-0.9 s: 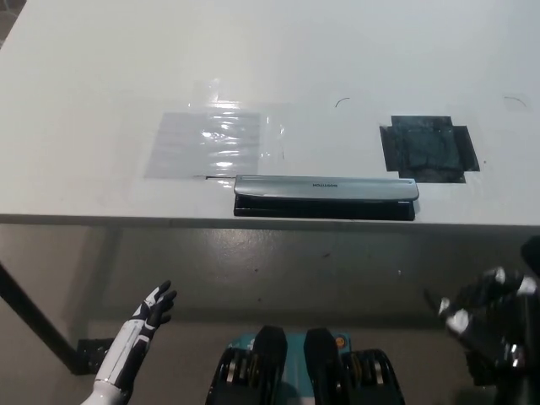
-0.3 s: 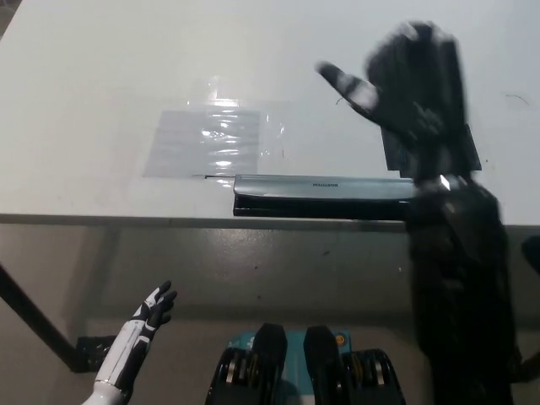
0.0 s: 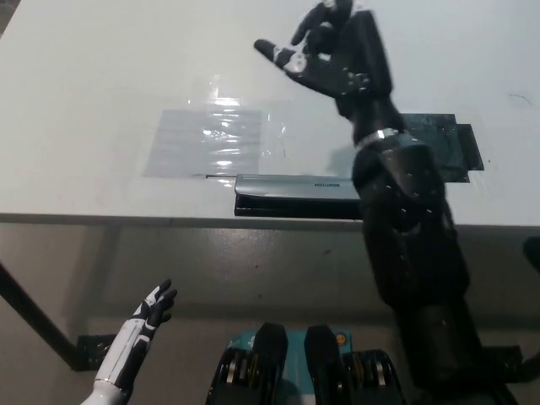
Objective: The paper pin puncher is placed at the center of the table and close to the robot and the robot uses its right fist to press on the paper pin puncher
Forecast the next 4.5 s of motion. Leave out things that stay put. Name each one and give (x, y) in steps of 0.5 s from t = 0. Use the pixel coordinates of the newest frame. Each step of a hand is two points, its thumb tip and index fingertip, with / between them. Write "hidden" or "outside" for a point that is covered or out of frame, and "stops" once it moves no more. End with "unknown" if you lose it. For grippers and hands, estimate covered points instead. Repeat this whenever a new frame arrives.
left robot hand: (171, 301)/(169, 281) (171, 294)/(169, 274) (170, 292)/(168, 272) (168, 313)/(166, 293) (171, 319)/(168, 299) (172, 316)/(170, 296) (171, 312)/(170, 292) (167, 293)/(166, 273) stops
right robot hand: (256, 44)/(294, 42) (252, 109)/(275, 99) (255, 146)/(276, 134) (236, 172)/(257, 161) (244, 168)/(269, 164) (315, 145)/(356, 150) (405, 200)/(448, 196) (396, 315)/(421, 288) (382, 353)/(418, 300) (377, 366)/(418, 303)

